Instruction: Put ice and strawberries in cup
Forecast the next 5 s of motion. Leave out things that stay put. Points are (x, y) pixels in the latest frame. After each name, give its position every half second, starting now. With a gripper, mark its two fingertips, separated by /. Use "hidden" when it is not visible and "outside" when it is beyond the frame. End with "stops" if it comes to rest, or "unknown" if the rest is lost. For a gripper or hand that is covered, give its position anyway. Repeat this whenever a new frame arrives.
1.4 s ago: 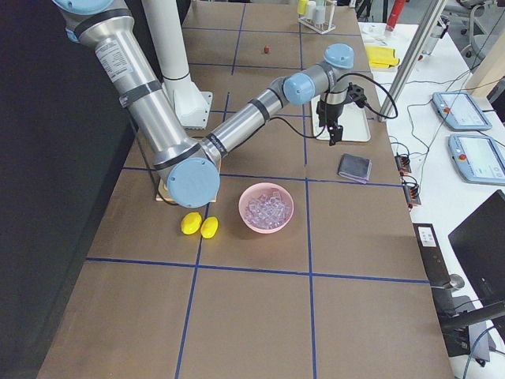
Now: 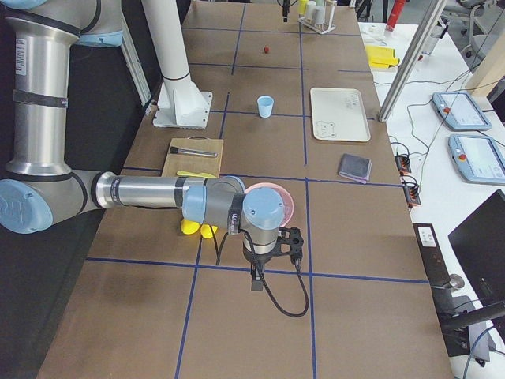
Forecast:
small red strawberry: (267, 50) (267, 50) (267, 50) (267, 50) (267, 50) (266, 50) (264, 51) (267, 46) (270, 39) (271, 40) (267, 51)
right gripper: (285, 21)/(285, 19) (279, 31)/(279, 28) (274, 40)/(274, 37) (269, 49)/(269, 46) (267, 52)/(267, 49) (266, 53)/(266, 50) (264, 54)/(264, 50) (267, 48)/(267, 45) (270, 42)/(270, 39) (271, 42)/(271, 39) (267, 53)/(267, 50)

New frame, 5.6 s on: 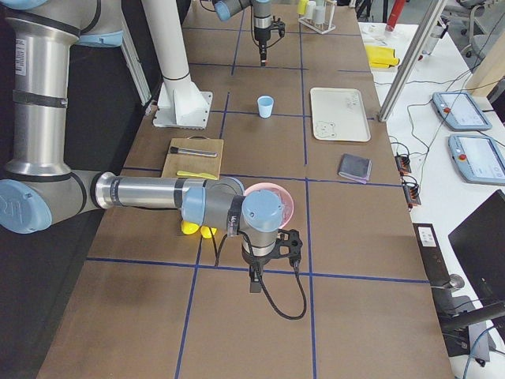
small red strawberry: (263, 63) (263, 75) (263, 87) (264, 96) hidden hidden hidden hidden hidden hidden hidden
right gripper: (263, 66)/(263, 62) (263, 77)/(263, 74) (263, 89)/(263, 86) (264, 95)/(264, 92) (268, 79)/(268, 76) (271, 64)/(271, 61) (276, 35)/(276, 32) outside outside outside outside

